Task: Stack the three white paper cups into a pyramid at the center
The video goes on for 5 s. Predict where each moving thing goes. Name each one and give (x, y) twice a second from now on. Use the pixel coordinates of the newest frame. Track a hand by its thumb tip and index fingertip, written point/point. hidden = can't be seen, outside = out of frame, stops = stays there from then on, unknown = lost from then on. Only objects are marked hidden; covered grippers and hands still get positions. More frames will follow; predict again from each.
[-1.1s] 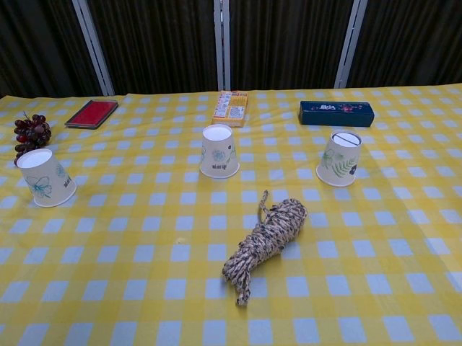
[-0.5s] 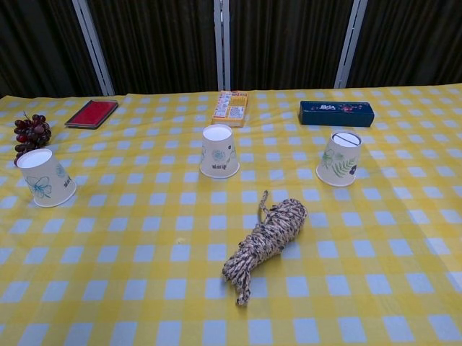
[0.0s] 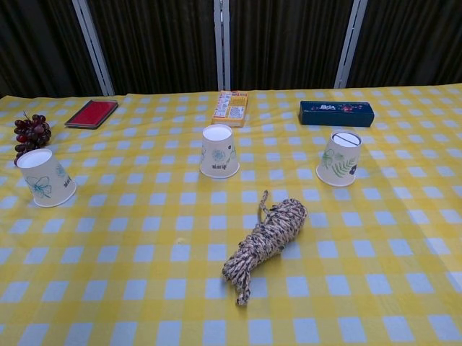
white paper cup with blue flower print: (47, 178) (47, 178) (49, 177) (63, 160) (102, 139) (165, 145) (191, 150) stops
white paper cup with dandelion print and text: (219, 151) (219, 151) (219, 151) (219, 151) (219, 151) (219, 151) (228, 152) (233, 154) stops
left robot hand: outside outside (22, 178)/(43, 144) (43, 158)/(60, 131) (85, 137)/(99, 111) (152, 141)/(164, 117) (179, 148)/(191, 123) (159, 147)/(176, 105) (103, 140)/(124, 75) (5, 142)/(27, 62) (0, 133)/(16, 51)

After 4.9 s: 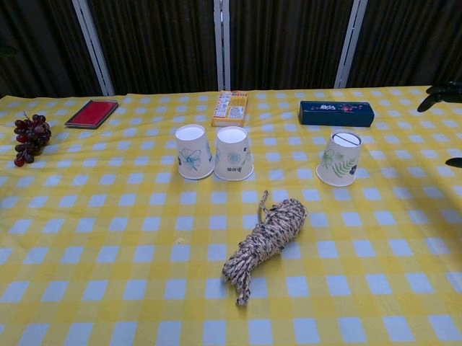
white paper cup with green fern print: (340, 159) (340, 159) (340, 159) (337, 157) (308, 139) (239, 109) (204, 111) (210, 113) stops
right robot hand: (447, 162)/(419, 110) (405, 162)/(382, 122) (370, 157)/(351, 122) (349, 157)/(333, 129) (318, 136)/(304, 109) (247, 106)/(232, 73) (209, 110)/(196, 71) (215, 111)/(201, 75) (222, 111)/(198, 67) (275, 103)/(251, 50) (417, 113)/(396, 45)

